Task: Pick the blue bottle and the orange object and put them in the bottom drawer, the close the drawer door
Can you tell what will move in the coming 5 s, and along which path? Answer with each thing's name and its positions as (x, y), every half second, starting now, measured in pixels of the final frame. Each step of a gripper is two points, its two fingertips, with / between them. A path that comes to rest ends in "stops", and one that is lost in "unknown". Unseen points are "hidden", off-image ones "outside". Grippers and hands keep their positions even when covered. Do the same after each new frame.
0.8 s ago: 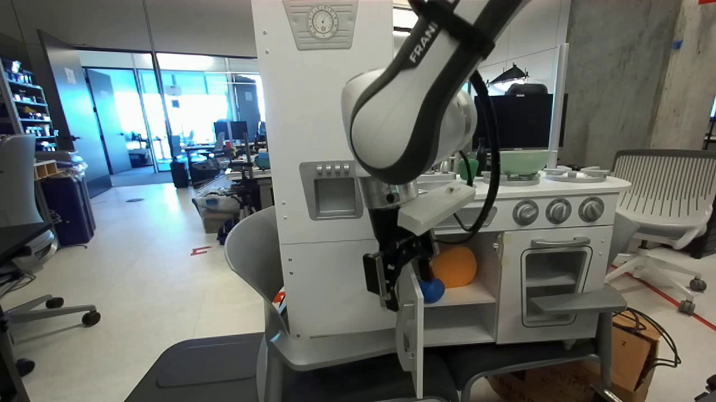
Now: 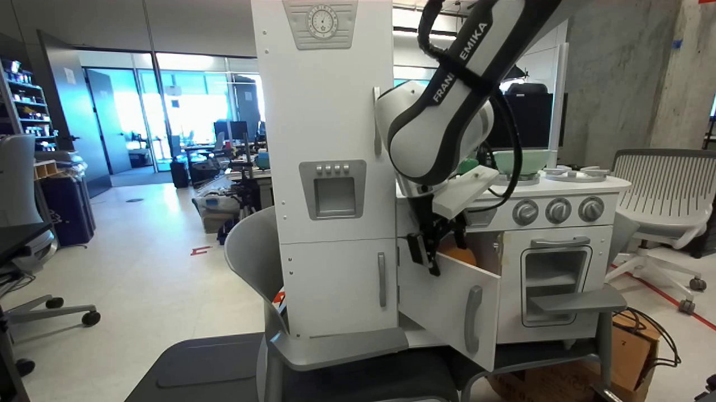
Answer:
white cabinet door with gray handle: (445, 298) (445, 298) (445, 298) (445, 298) (447, 293) (452, 277) stops
gripper: (463, 247)/(438, 272) (477, 208)/(455, 239) (456, 213)/(435, 252) (461, 273)/(442, 320) (490, 308)/(470, 349) (510, 260)/(488, 288) (513, 247)/(489, 271) (510, 251)/(484, 275) (511, 234)/(489, 260) (526, 154)/(503, 181) (575, 46)/(548, 53)

